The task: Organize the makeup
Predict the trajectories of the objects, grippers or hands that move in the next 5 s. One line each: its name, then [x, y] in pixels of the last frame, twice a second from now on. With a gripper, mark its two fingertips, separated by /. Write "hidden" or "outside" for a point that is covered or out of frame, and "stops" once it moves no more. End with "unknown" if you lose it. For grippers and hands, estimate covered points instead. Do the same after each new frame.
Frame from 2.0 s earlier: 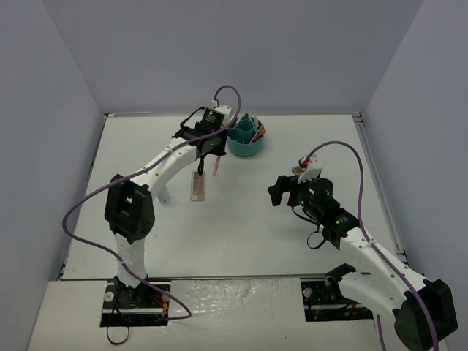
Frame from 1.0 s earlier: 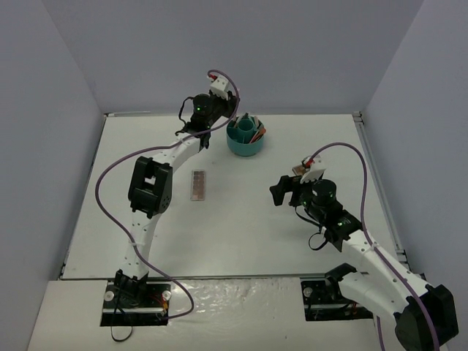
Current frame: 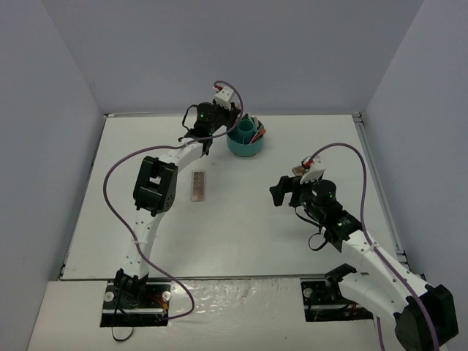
pinkish eyeshadow palette: [198, 186] [198, 186] [198, 186] [198, 186] [198, 186] [198, 186] [198, 186] [198, 183] [210, 151] [233, 130] [241, 125]
robot's left gripper: [238, 110]/[240, 111] [232, 116]/[241, 120] [219, 105]/[237, 112] [186, 136]/[211, 136] [184, 182]/[207, 182] [185, 183]/[206, 182] [188, 182]/[208, 182] [192, 182]/[204, 182] [201, 151]/[213, 152] [230, 119]/[240, 124] [237, 117]/[246, 124]

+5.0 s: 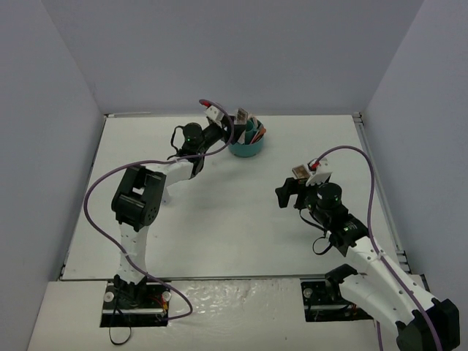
robot's left gripper: [237, 118]/[246, 124] [235, 112]/[244, 119] [236, 117]/[244, 123] [237, 116]/[244, 123] [234, 120]/[242, 126] [234, 120]/[242, 127] [233, 118]/[243, 127] [225, 114]/[239, 125] [202, 118]/[225, 124] [186, 163]/[212, 163] [188, 169]/[213, 170]
robot's right gripper: [276, 189]/[302, 185] [276, 189]/[302, 185] [276, 189]/[302, 185] [276, 189]/[302, 185] [276, 189]/[302, 185] [276, 189]/[302, 185] [276, 190]/[302, 185] [278, 189]/[304, 186] [291, 178]/[317, 181] [296, 182]/[320, 184] [296, 184]/[319, 181]

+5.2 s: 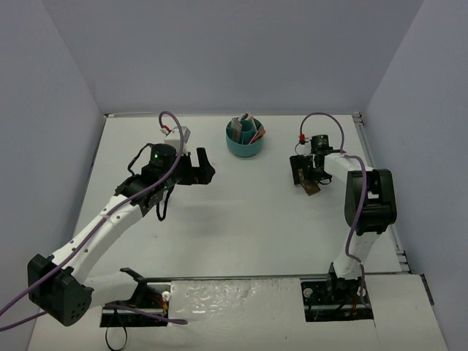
brown eyeshadow palette: [306, 180] [292, 180] [260, 179] [240, 179] [234, 176] [231, 167] [230, 166] [231, 163] [231, 162] [230, 159] [228, 148]
robot's left gripper: [189, 169]/[214, 170] [190, 171]/[214, 171] [189, 173]/[213, 173] [204, 160]/[223, 172] [210, 148]/[223, 171] [219, 140]/[228, 168] [225, 141]/[229, 170] [228, 143]/[230, 168] [229, 146]/[230, 161] [230, 147]/[231, 162] [222, 130]/[229, 141]
robot's right gripper: [295, 183]/[316, 180] [285, 184]/[296, 180] [252, 186]/[261, 178] [237, 191]/[242, 180] [233, 177]/[234, 162] [231, 176]/[230, 160] [231, 176]/[229, 160] [233, 173]/[231, 157] [233, 171]/[231, 155] [236, 176]/[234, 145] [256, 165]/[271, 144]

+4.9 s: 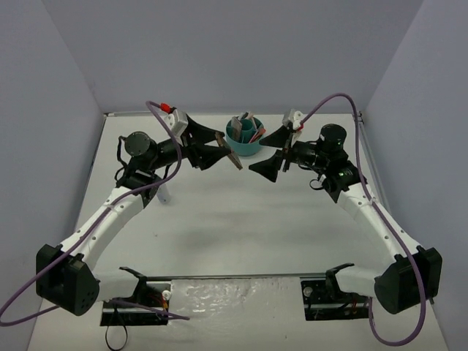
brown eyeshadow palette: [229, 151] [226, 131] [231, 122] [231, 124] [232, 129] [233, 131] stops
robot's left gripper: [225, 136]/[230, 148] [223, 119]/[232, 127] [226, 110]/[235, 117] [229, 113]/[237, 120] [229, 118]/[237, 124] [224, 116]/[240, 126] [185, 100]/[211, 105] [136, 183]/[164, 177] [142, 182]/[165, 176] [151, 183]/[166, 179] [176, 171]/[187, 171]
robot's right gripper: [249, 167]/[259, 143] [274, 162]/[298, 150] [278, 161]/[304, 150] [276, 162]/[301, 151] [276, 163]/[300, 152] [275, 164]/[299, 152] [273, 165]/[297, 155] [270, 170]/[292, 160] stops

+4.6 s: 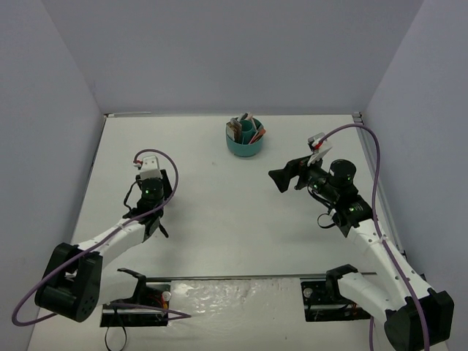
white bottle: hidden hidden [234, 175] [240, 178] [247, 181] [249, 182] [249, 182] [248, 158] [248, 129] [248, 120] [247, 116]
robot's left gripper: [154, 182]/[165, 179] [186, 165]/[197, 165] [241, 172]/[250, 176] [243, 171]/[260, 179] [223, 149]/[249, 157] [140, 159]/[171, 158] [127, 183]/[158, 182] [126, 186]/[156, 185] stops
robot's right gripper: [269, 172]/[291, 161] [270, 172]/[293, 161] [274, 171]/[298, 161] [274, 172]/[298, 163] [268, 172]/[291, 162] [242, 184]/[262, 171] [237, 182]/[252, 172] [242, 174]/[251, 168] [256, 98]/[267, 93] [247, 108]/[256, 103] [241, 106]/[250, 101]

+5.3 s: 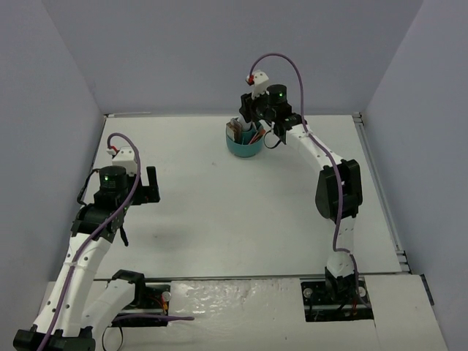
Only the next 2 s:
robot's right gripper: [240, 111]/[249, 106] [239, 117]/[248, 112] [235, 117]/[251, 109] [250, 112]/[274, 102] [313, 136]/[347, 136]

